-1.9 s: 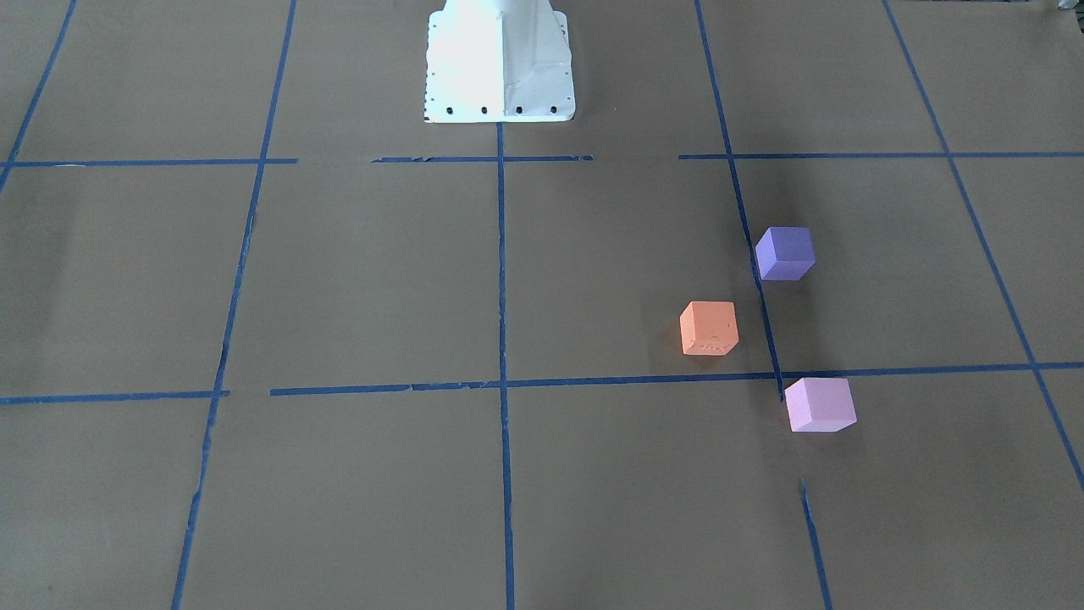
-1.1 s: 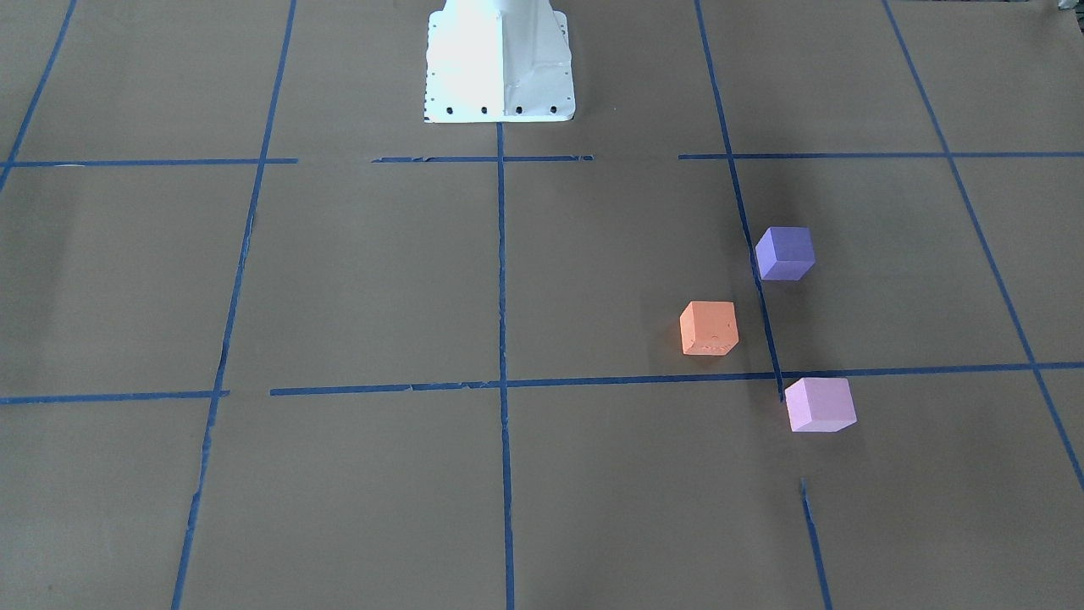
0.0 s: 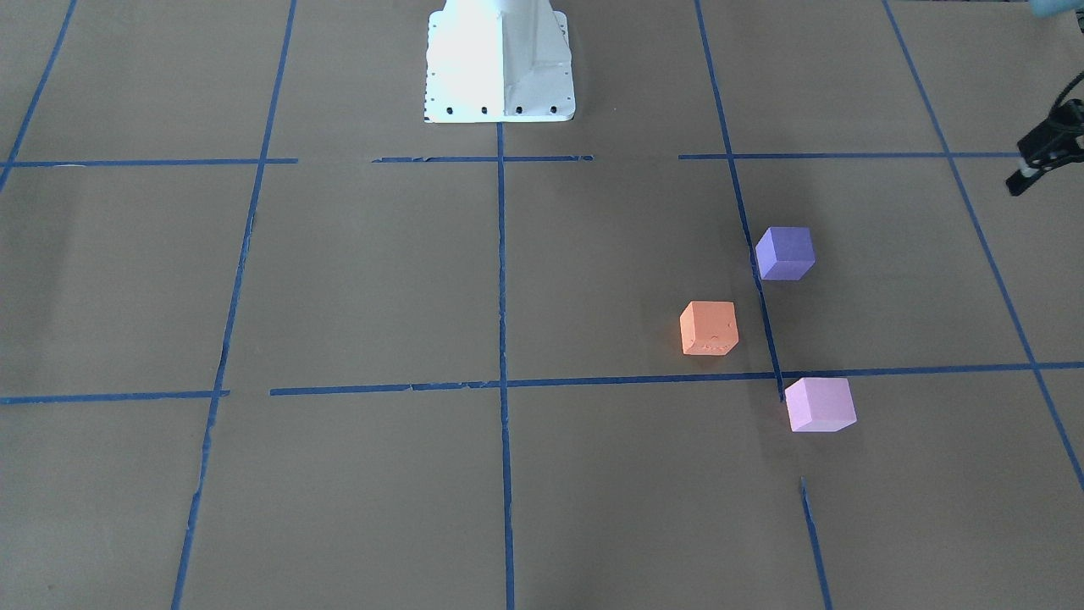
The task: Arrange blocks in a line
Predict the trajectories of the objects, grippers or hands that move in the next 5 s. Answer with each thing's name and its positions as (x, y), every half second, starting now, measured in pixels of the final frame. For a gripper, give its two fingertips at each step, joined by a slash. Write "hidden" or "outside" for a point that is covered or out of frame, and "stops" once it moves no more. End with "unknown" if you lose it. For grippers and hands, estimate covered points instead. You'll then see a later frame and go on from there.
robot's left gripper: outside/(1017, 192) (850, 207)/(782, 194) (752, 207)/(688, 193) (753, 241)/(689, 235) (765, 278)/(704, 275) (756, 294)/(698, 293) (745, 305)/(688, 307) (743, 315)/(686, 316) (737, 323)/(681, 325) (737, 326)/(681, 328) (727, 329)/(689, 330)

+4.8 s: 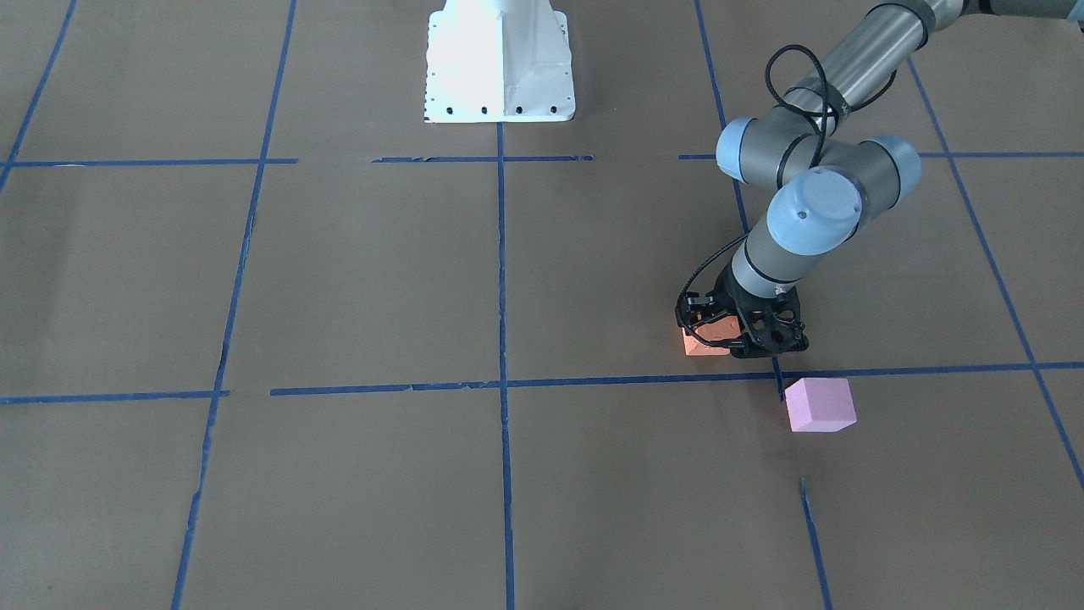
orange block: (711, 329) (714, 328) (718, 327) (761, 320) (814, 312) (867, 303) (883, 310) (874, 326) (838, 318) (820, 318) (810, 320)
robot's left gripper: (734, 327)/(684, 329) (725, 330)/(690, 331) (730, 328)/(695, 330) (767, 289)/(727, 293) (810, 276)/(767, 276) (884, 296)/(841, 295) (899, 306)/(858, 305) (889, 325)/(850, 326) (848, 318)/(813, 318) (824, 314)/(790, 314) (823, 321)/(789, 321)

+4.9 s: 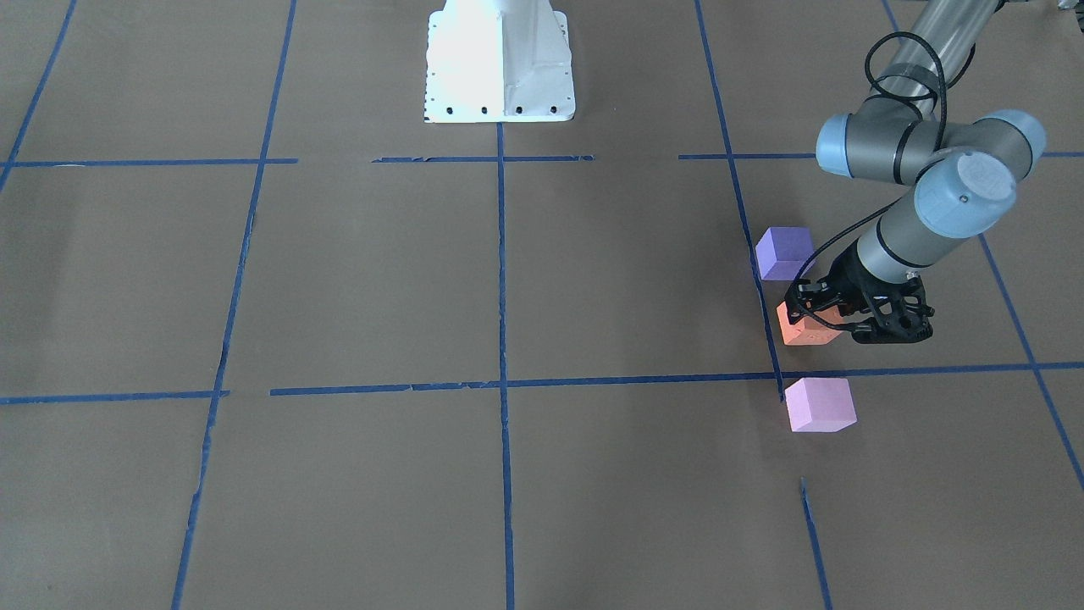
robot's left gripper: (822, 320)/(789, 319) (825, 324)/(791, 324) (822, 323)/(789, 323) (814, 321)/(782, 321) (812, 320)/(779, 320) (824, 317)/(771, 316) (820, 312)/(766, 310) (827, 295)/(769, 293) (910, 304)/(844, 297) outside/(1024, 291) outside

